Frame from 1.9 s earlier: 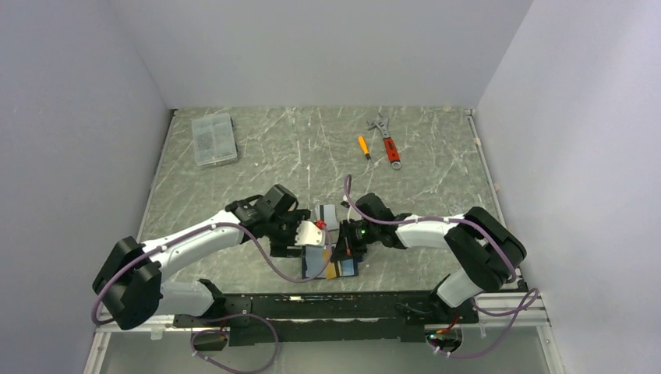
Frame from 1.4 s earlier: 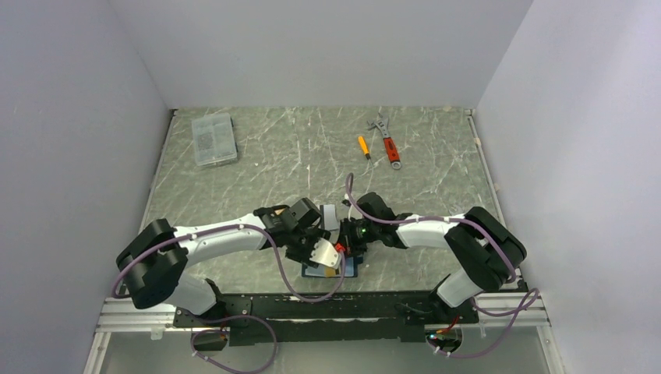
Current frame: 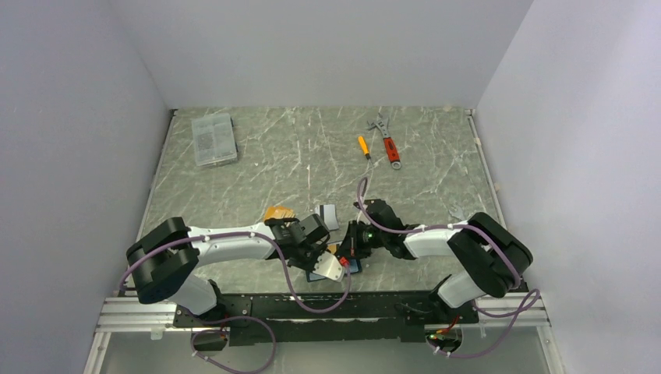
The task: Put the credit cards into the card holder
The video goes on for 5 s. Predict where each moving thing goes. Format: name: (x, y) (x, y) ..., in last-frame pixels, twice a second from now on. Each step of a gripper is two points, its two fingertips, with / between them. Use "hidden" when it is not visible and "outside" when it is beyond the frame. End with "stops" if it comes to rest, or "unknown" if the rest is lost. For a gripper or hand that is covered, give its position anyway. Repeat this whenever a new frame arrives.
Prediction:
gold credit card: (335, 258) (334, 258) (331, 258) (329, 258) hidden hidden hidden hidden (319, 258) stops
robot's left gripper: (310, 259)/(307, 264) (309, 259)/(307, 263) (310, 258)/(308, 262) (310, 257)/(309, 260) (310, 256)/(309, 259) (310, 251)/(307, 259) (310, 251)/(307, 259) (310, 248)/(307, 259) (307, 222)/(306, 237) (312, 204)/(319, 214) (311, 218)/(321, 222)
robot's right gripper: (334, 257)/(334, 257) (332, 258)/(332, 258) (330, 257)/(335, 258) (333, 256)/(344, 256) (325, 261)/(334, 260) (344, 253)/(347, 254) (335, 258)/(335, 258) (327, 259)/(328, 259) (335, 229)/(343, 229) (336, 212)/(350, 212) (330, 210)/(342, 211)

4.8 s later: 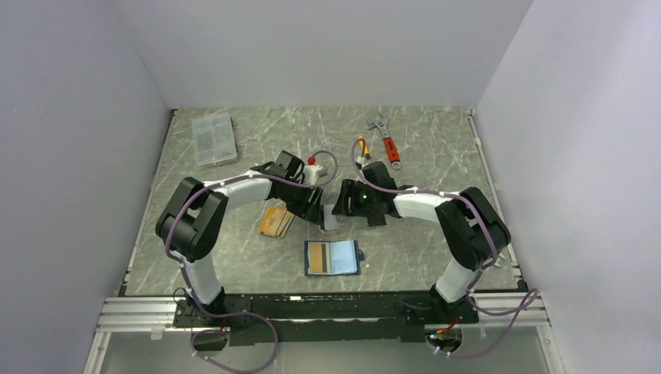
robot's left gripper: (310, 218)/(320, 223) (316, 215)/(323, 218) (320, 214)/(322, 215) (318, 213)/(319, 213) (311, 216)/(311, 216) (311, 216)/(311, 216) (311, 216)/(311, 216) (312, 215)/(312, 215) (316, 222)/(316, 222) (314, 210)/(316, 211) (313, 189)/(322, 197)
robot's right gripper: (332, 213)/(346, 214) (330, 210)/(339, 211) (329, 211)/(338, 213) (331, 213)/(338, 215) (331, 213)/(339, 215) (336, 216)/(344, 218) (323, 222)/(329, 225) (321, 219)/(326, 222) (319, 218)/(322, 220) (324, 218)/(324, 218) (328, 209)/(328, 209)

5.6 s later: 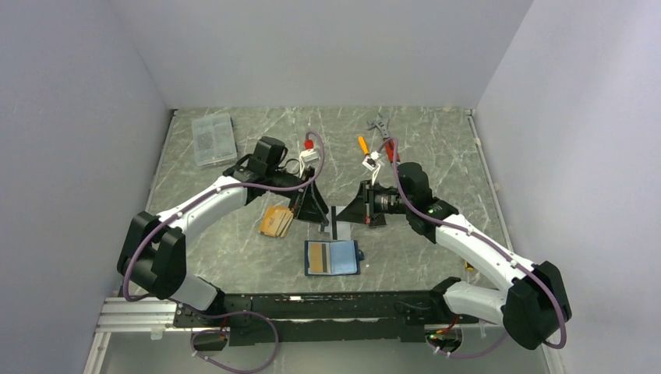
silver credit card with black stripe: (340, 222) (337, 217) (337, 215) (337, 214) (339, 217) (341, 220) (355, 241) (360, 249) stops
robot's left gripper: (328, 211)/(328, 223) (330, 219)/(330, 223) (329, 218)/(329, 218) (325, 212)/(325, 212) (324, 213)/(324, 216) (315, 214)/(318, 220) (311, 242)/(313, 254) (307, 245)/(308, 258) stops
robot's right gripper: (337, 217)/(337, 217) (333, 210)/(334, 210) (332, 211)/(334, 211) (336, 213)/(336, 213) (337, 217)/(337, 217) (346, 224)/(346, 224) (360, 252)/(360, 252) stops

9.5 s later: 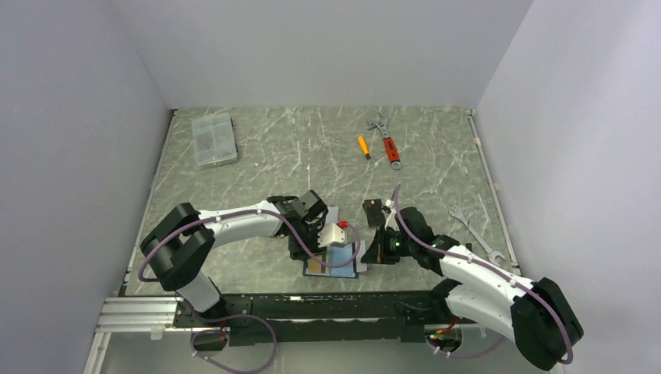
silver credit card with black stripe: (362, 256) (357, 256) (355, 255) (359, 258) (362, 263) (362, 263) (362, 264) (361, 261) (357, 261) stops
robot's left gripper: (306, 250)/(306, 260) (306, 250)/(306, 260) (307, 251)/(306, 261) (307, 252)/(307, 261) (307, 252)/(306, 261) (307, 252)/(306, 261) (307, 252)/(306, 261) (306, 253)/(306, 261) (307, 252)/(306, 260) (315, 241)/(315, 248) (337, 238)/(337, 245)

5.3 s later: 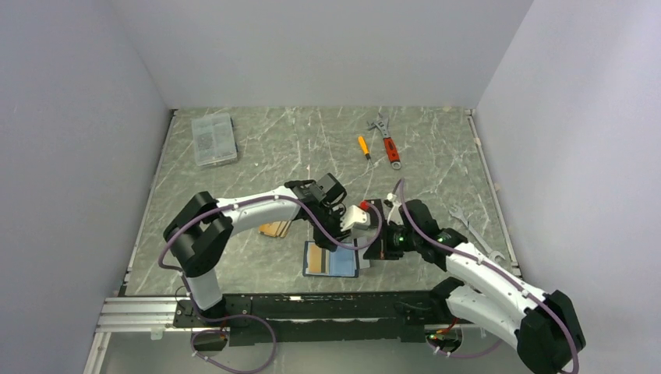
silver credit card with black stripe: (362, 253) (359, 255) (356, 256) (351, 257) (349, 258) (348, 260) (344, 262) (344, 262) (344, 261) stops
robot's left gripper: (335, 245)/(335, 251) (313, 255)/(313, 260) (313, 245)/(312, 251) (294, 254)/(294, 259) stops
robot's right gripper: (364, 256)/(365, 256) (366, 266)/(366, 266) (360, 260)/(360, 260) (353, 260)/(353, 260) (351, 261)/(351, 261) stops

